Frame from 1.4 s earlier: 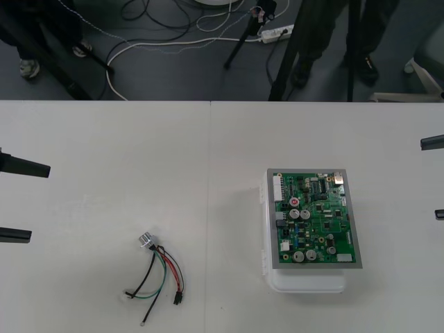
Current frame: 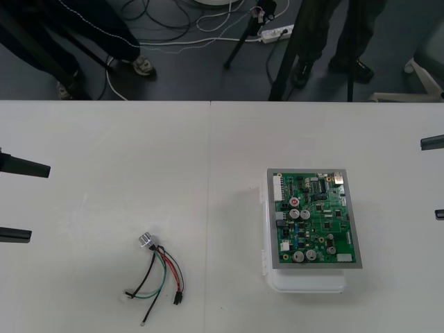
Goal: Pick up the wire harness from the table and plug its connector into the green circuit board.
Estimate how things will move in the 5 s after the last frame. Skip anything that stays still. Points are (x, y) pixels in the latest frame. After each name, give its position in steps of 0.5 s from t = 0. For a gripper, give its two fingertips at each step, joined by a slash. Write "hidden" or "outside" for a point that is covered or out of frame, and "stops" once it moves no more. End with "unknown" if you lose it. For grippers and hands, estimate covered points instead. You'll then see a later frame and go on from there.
robot's left gripper: (26, 235)/(45, 178) (26, 235)/(45, 178) (26, 235)/(45, 178) (26, 236)/(44, 178) (26, 242)/(45, 185) (25, 244)/(45, 186) (30, 260)/(57, 199) (34, 287)/(71, 231) (62, 283)/(96, 236) (82, 265)/(115, 228) (94, 253)/(130, 226)
robot's right gripper: (432, 207)/(420, 146) (432, 207)/(420, 146) (432, 207)/(420, 146) (420, 220)/(407, 160) (415, 223)/(402, 164) (418, 227)/(403, 166) (424, 230)/(408, 168) (433, 223)/(416, 162) (428, 223)/(413, 161) (428, 221)/(415, 160) (422, 227)/(406, 165)

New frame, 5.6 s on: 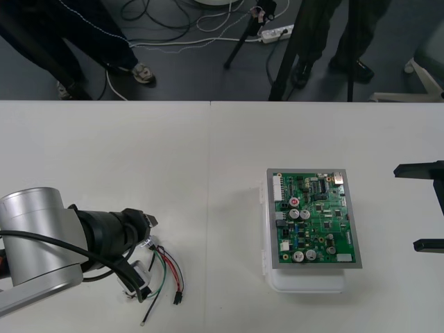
multicolored wire harness: (157, 274) (157, 274) (157, 274) (158, 274) (158, 273) (156, 266) (154, 254) (146, 244) (140, 237) (152, 226) (176, 214)
robot's left gripper: (112, 249)/(147, 227) (119, 252)/(153, 229) (125, 257)/(157, 233) (126, 256)/(158, 233) (141, 252)/(152, 244) (138, 244)/(150, 237) (129, 237)/(140, 228) (116, 232)/(124, 218) (104, 229)/(108, 212) (122, 226)/(122, 207) (147, 217)/(145, 199)
robot's right gripper: (414, 236)/(396, 172) (413, 251)/(387, 183) (410, 257)/(384, 188) (410, 253)/(387, 186) stops

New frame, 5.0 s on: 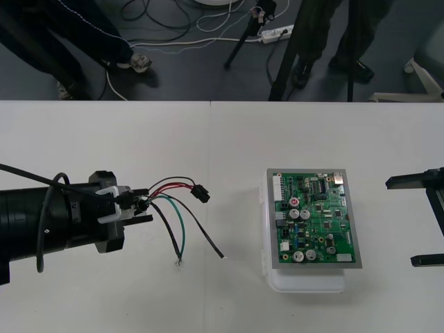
multicolored wire harness: (176, 214) (196, 189) (218, 170) (244, 158) (265, 149) (276, 142) (281, 138) (282, 136) (283, 135) stops
robot's left gripper: (147, 217)/(145, 199) (159, 192)/(154, 175) (186, 187)/(182, 169) (214, 176)/(210, 158) (232, 169)/(228, 151) (243, 159)/(238, 141) (247, 153)/(241, 135) (248, 153)/(243, 135) (248, 148)/(242, 131) (250, 145)/(245, 127) (247, 143)/(242, 125)
robot's right gripper: (411, 252)/(388, 185) (411, 252)/(389, 185) (410, 257)/(387, 188) (393, 263)/(374, 193) (375, 252)/(357, 189) (354, 229)/(347, 174) (347, 185)/(353, 145) (350, 155)/(364, 124) (340, 131)/(360, 112) (331, 124)/(351, 106) (325, 110)/(348, 92)

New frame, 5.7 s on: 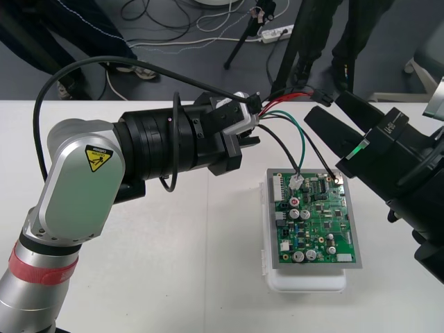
multicolored wire harness: (287, 132) (287, 132) (287, 132) (287, 131) (292, 129) (294, 129) (296, 135) (299, 143) (306, 149) (315, 160) (325, 175)
robot's left gripper: (252, 143)/(247, 125) (252, 143)/(247, 125) (252, 143)/(247, 125) (252, 143)/(247, 124) (252, 144)/(246, 124) (259, 156)/(243, 106) (258, 164)/(243, 112) (231, 181)/(222, 127) (193, 182)/(192, 125) (164, 185)/(171, 133) (180, 179)/(196, 131)
robot's right gripper: (311, 108)/(337, 93) (305, 100)/(332, 85) (302, 98)/(328, 83) (313, 90)/(317, 88) (313, 90)/(316, 88) (313, 90)/(316, 88) (313, 91)/(316, 89) (316, 101)/(319, 99) (325, 114)/(327, 111) (331, 138)/(332, 133) (349, 160)/(349, 153)

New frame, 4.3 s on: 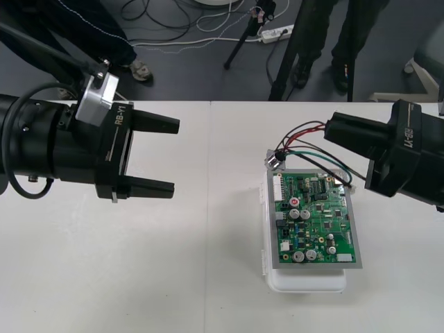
multicolored wire harness: (311, 153) (324, 174) (322, 169) (306, 174) (294, 181) (288, 178) (284, 176) (283, 176) (282, 176) stops
robot's left gripper: (170, 192)/(177, 135) (170, 178)/(183, 130) (207, 183)/(225, 132) (255, 186)/(267, 131) (271, 193)/(284, 135) (283, 201)/(297, 140) (291, 208)/(307, 146) (284, 199)/(298, 150) (286, 188)/(295, 153) (291, 170)/(293, 160) (292, 162)/(293, 160)
robot's right gripper: (327, 124)/(329, 119) (345, 155)/(345, 149) (349, 152)/(349, 145) (332, 149)/(332, 142) (316, 156)/(315, 148) (305, 158)/(305, 149) (303, 155)/(303, 147) stops

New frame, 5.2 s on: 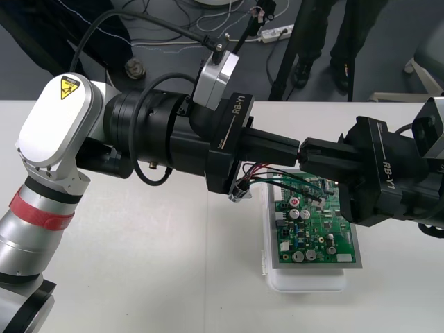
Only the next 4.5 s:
multicolored wire harness: (280, 178) (280, 177) (280, 176) (259, 174) (235, 184) (221, 198) (214, 211) (212, 219) (210, 227) (209, 232)
robot's left gripper: (292, 162)/(293, 160) (292, 161)/(293, 160) (292, 161)/(292, 159) (265, 160)/(265, 159) (236, 172)/(236, 171) (223, 192)/(224, 190) (207, 204)/(208, 202) (199, 216)/(199, 215) (202, 225)/(203, 224) (215, 230)/(215, 229)
robot's right gripper: (302, 155)/(302, 147) (303, 173)/(302, 131) (309, 192)/(308, 119) (341, 197)/(343, 126) (386, 202)/(392, 137) (409, 220)/(414, 165) (428, 234)/(429, 184) outside/(443, 197) (440, 265)/(429, 218) (426, 253)/(410, 207)

